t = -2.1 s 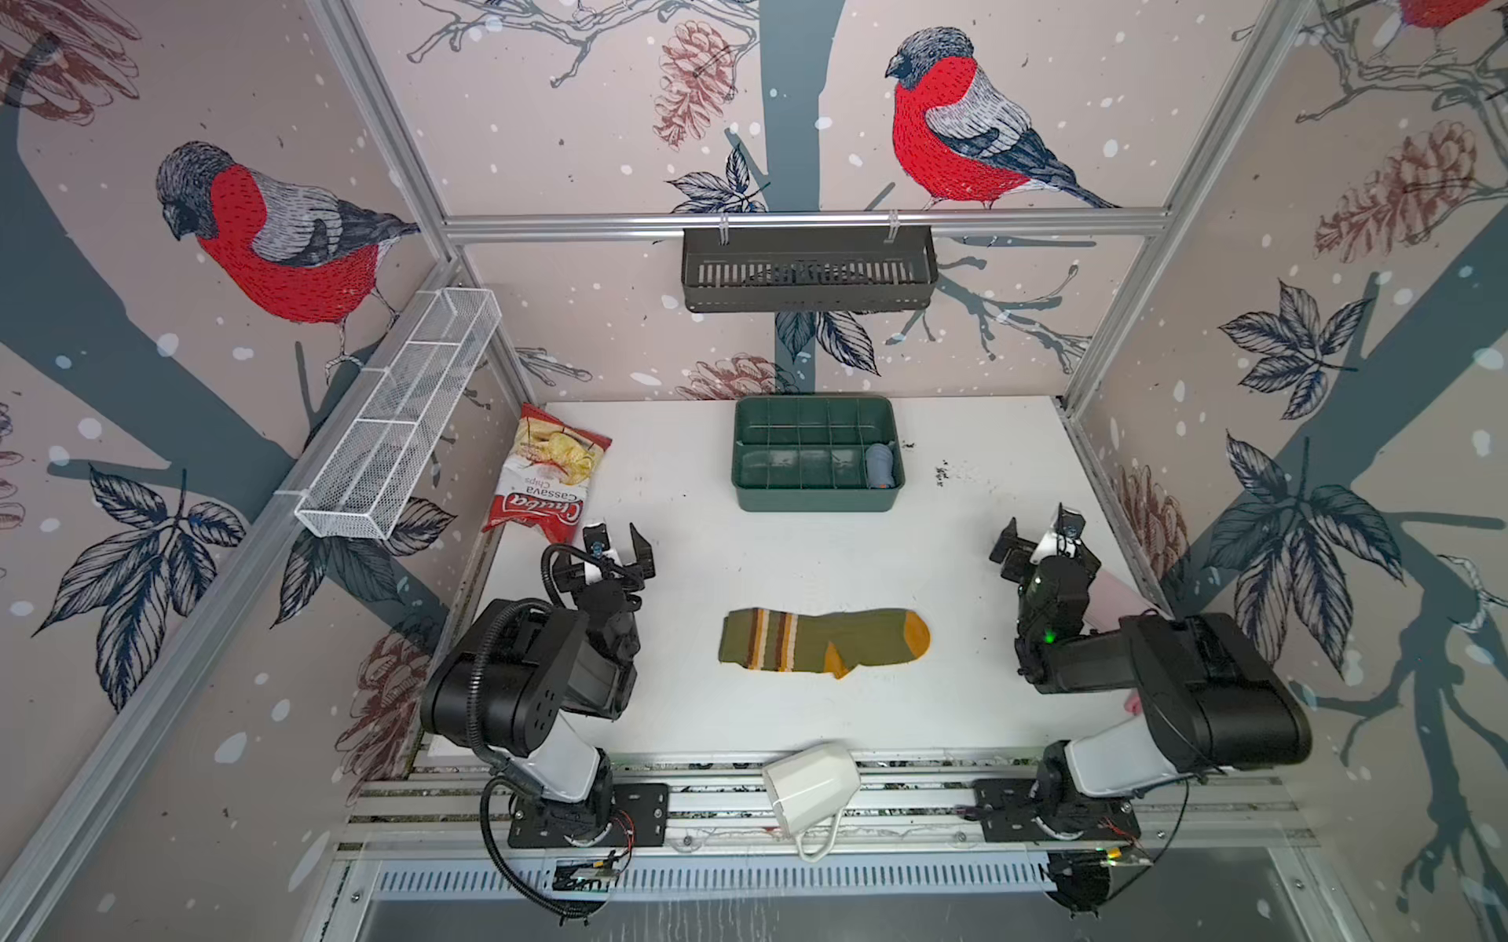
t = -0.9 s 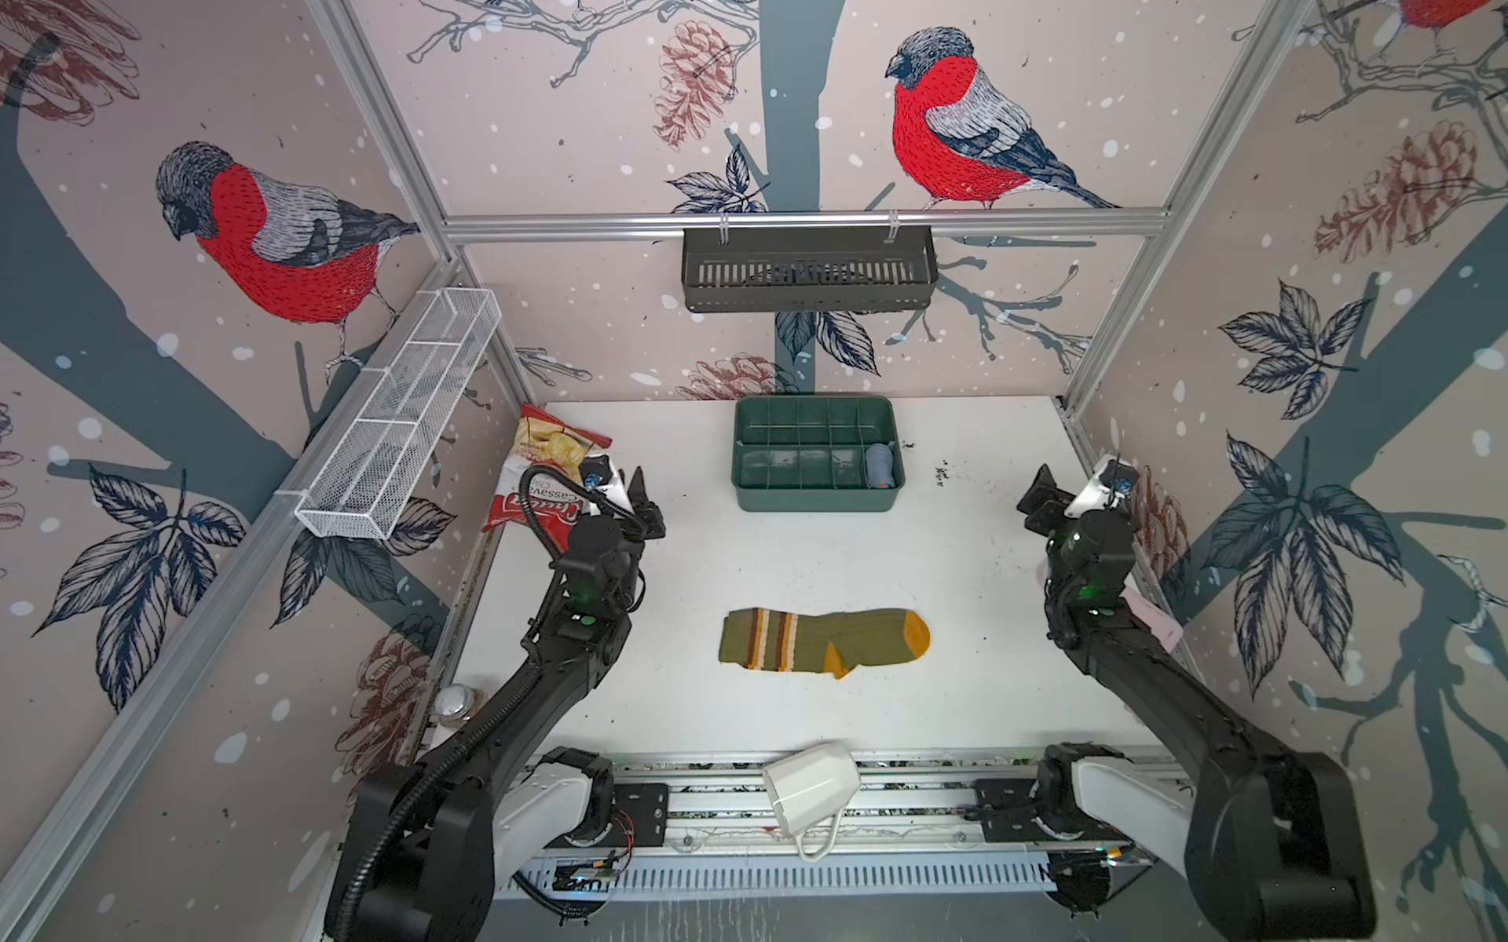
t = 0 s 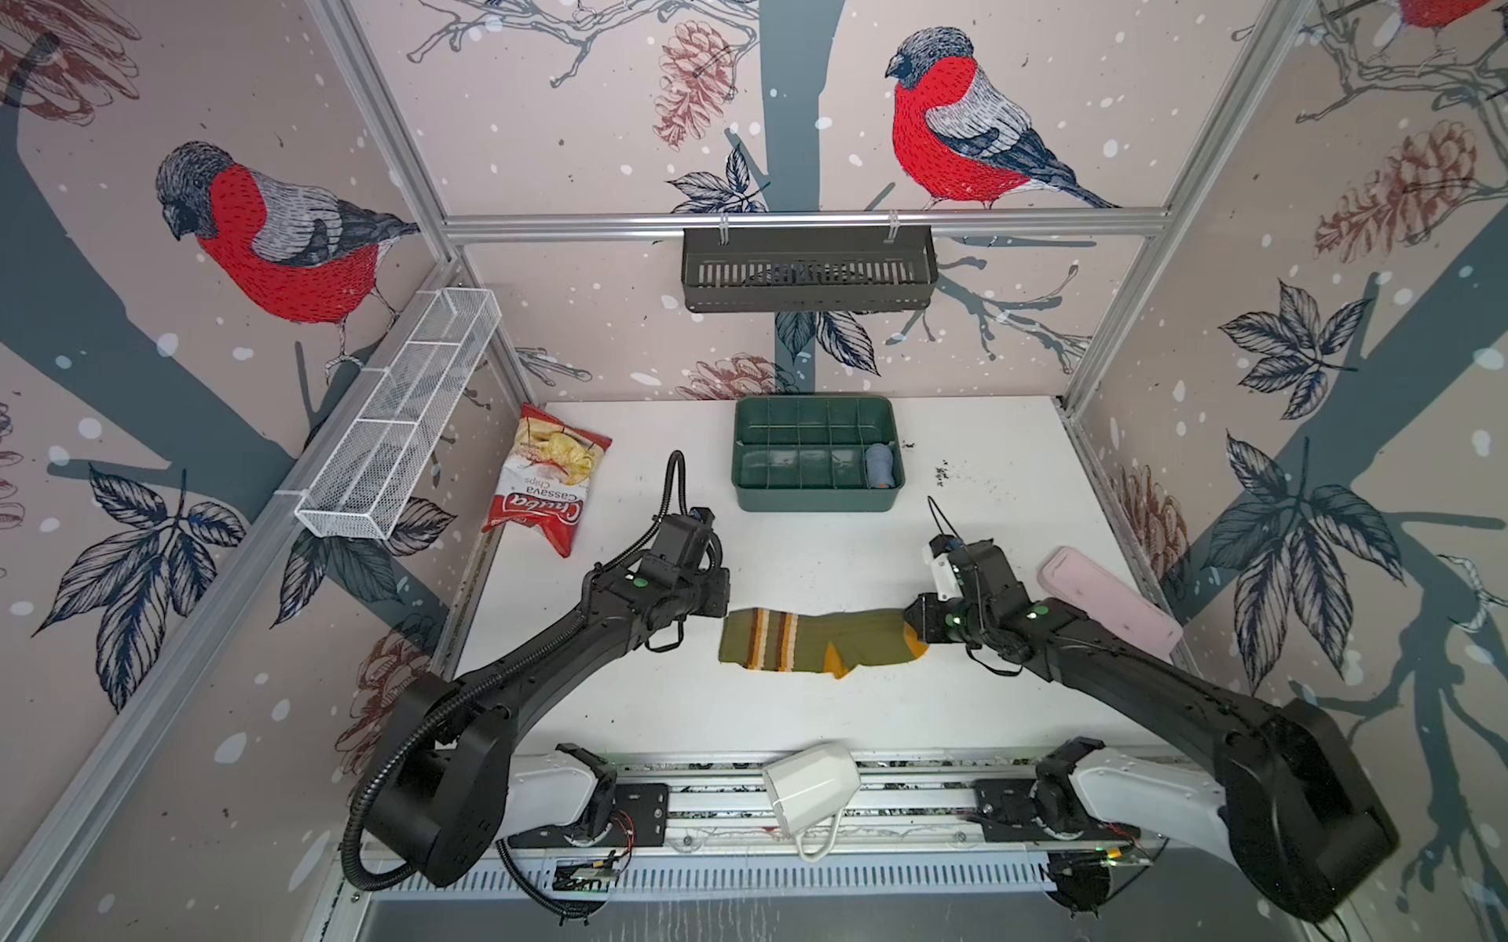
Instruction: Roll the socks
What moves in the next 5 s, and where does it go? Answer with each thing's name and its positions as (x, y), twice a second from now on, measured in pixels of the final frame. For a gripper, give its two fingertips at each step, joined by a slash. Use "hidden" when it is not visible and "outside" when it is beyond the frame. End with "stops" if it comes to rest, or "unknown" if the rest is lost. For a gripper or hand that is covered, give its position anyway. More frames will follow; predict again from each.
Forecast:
olive striped socks: (825, 638) (823, 634) (822, 623) (827, 615) stops
robot's left gripper: (718, 586)/(722, 586) (741, 623)/(744, 623) (748, 625)/(749, 625) (744, 601)/(751, 602) (734, 626)/(743, 626) (741, 627)/(751, 626) (744, 625)/(754, 624) (754, 625)/(754, 625) (756, 616)/(756, 616) (770, 608)/(770, 608) (758, 605)/(758, 605)
robot's right gripper: (905, 614)/(911, 614) (896, 630)/(900, 630) (890, 599)/(893, 599) (883, 580)/(904, 579) (847, 603)/(866, 600) (819, 612)/(836, 607) (802, 621)/(817, 615) (791, 621)/(800, 618) (786, 627)/(792, 624) (791, 623)/(798, 621) (813, 610)/(821, 609)

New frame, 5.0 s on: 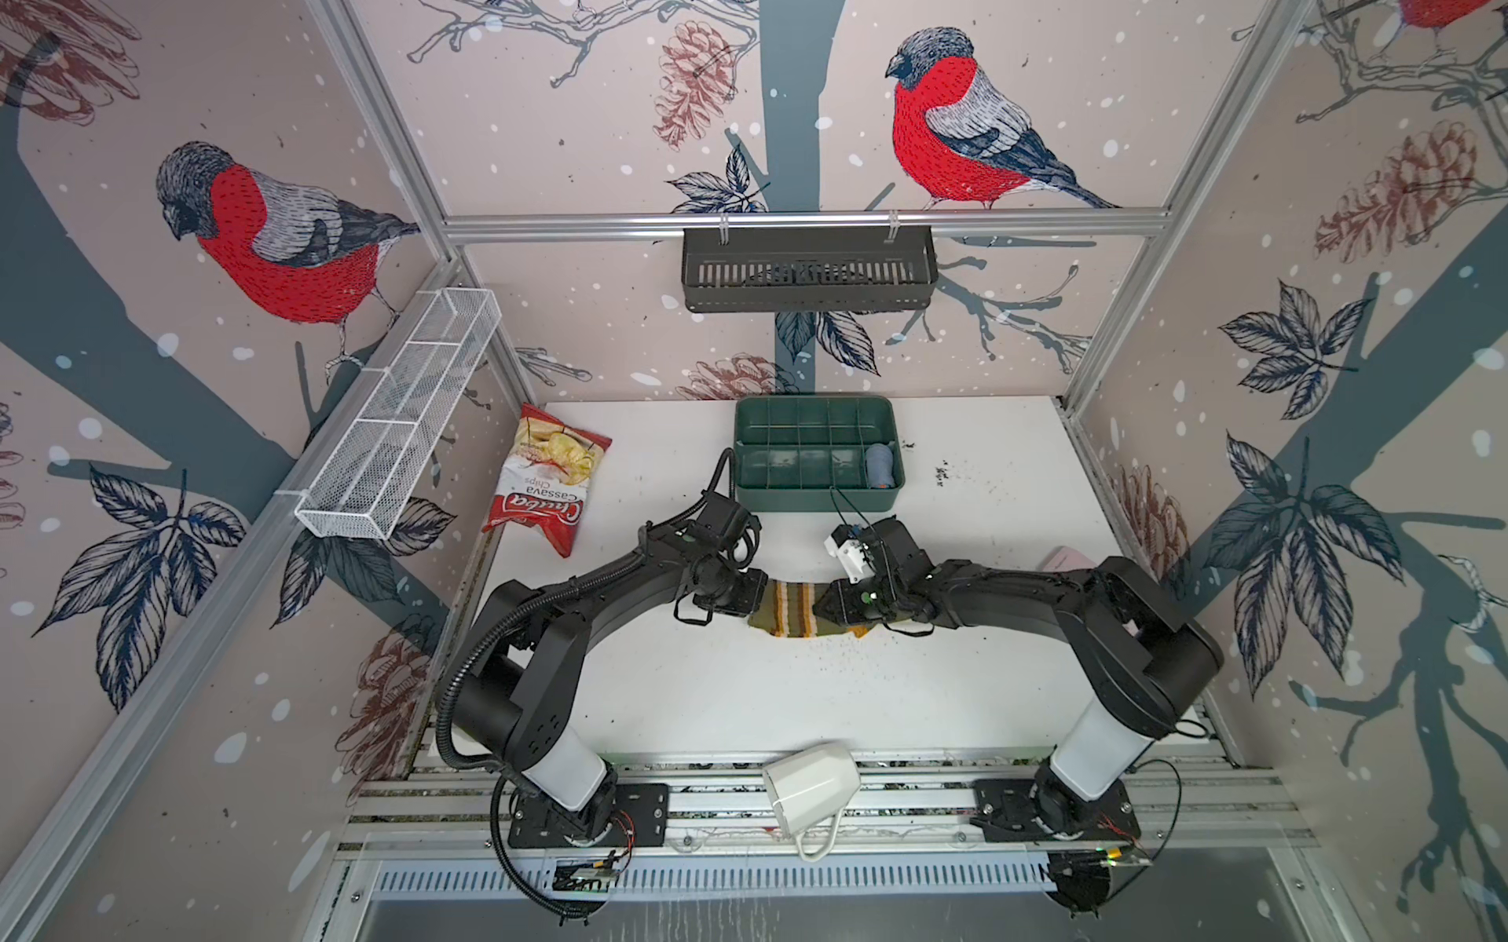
robot's left gripper: (758, 605)/(758, 605) (770, 598)/(771, 598) (787, 607)/(788, 607) (788, 613)/(791, 614) (782, 613)/(786, 614) (783, 613)/(787, 614) (785, 615)/(789, 616) (786, 609)/(790, 610) (756, 607)/(769, 608) (760, 613)/(773, 613) (770, 614)/(779, 614)
robot's right gripper: (813, 610)/(821, 609) (809, 615)/(815, 615) (806, 615)/(811, 615) (807, 614)/(812, 614) (795, 601)/(798, 601) (786, 600)/(788, 600) stops

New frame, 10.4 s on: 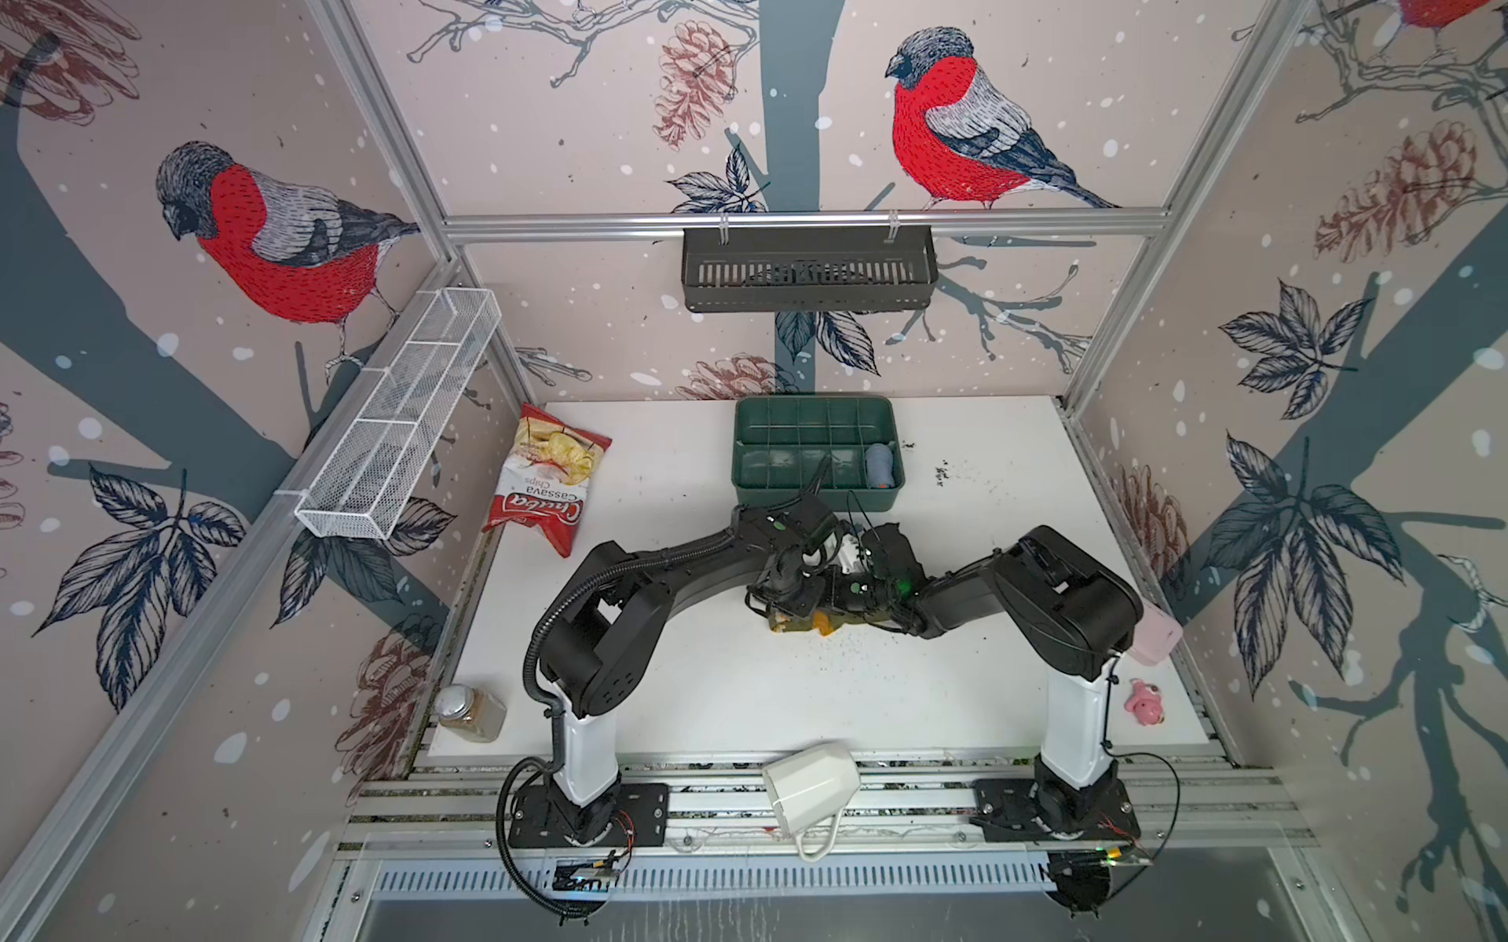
robot's left gripper: (792, 606)/(798, 608) (794, 608)/(799, 610) (789, 605)/(798, 608) (789, 605)/(798, 607) (791, 606)/(800, 608) (793, 606)/(803, 609) (788, 595)/(799, 598) (761, 605)/(776, 606) (771, 605)/(785, 606) stops

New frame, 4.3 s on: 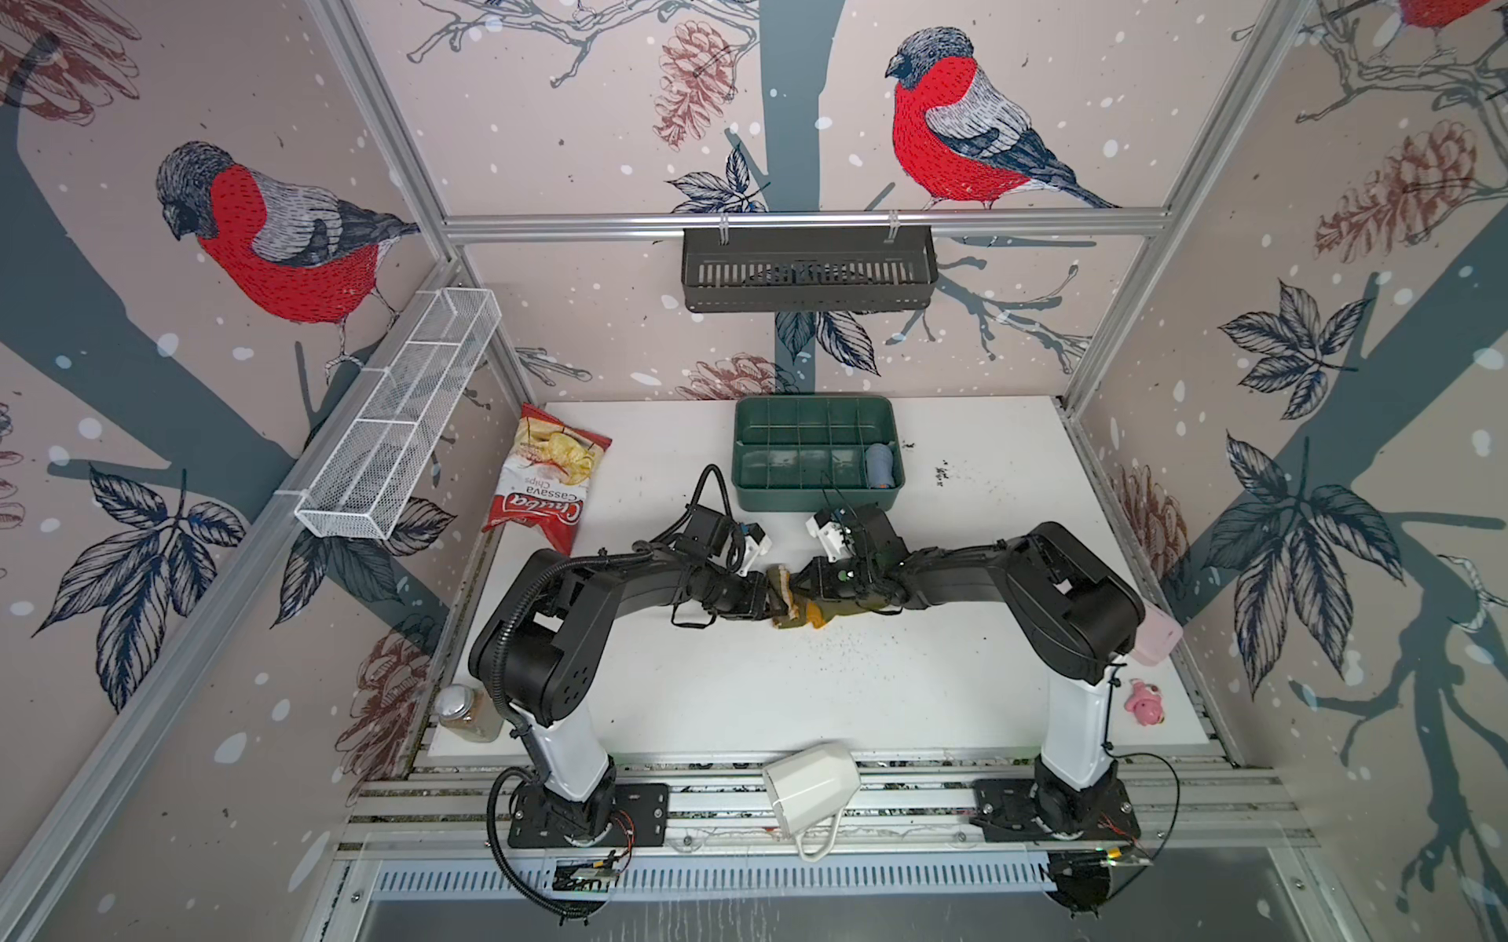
robot's left gripper: (772, 610)/(786, 610) (776, 602)/(789, 601) (780, 602)/(781, 602) (774, 603)/(776, 603) (765, 597)/(767, 598) (766, 594)/(769, 595) (775, 594)/(777, 595) (780, 595)/(781, 596) (779, 591)/(782, 594) (790, 586)/(799, 594) (799, 591)/(809, 598)

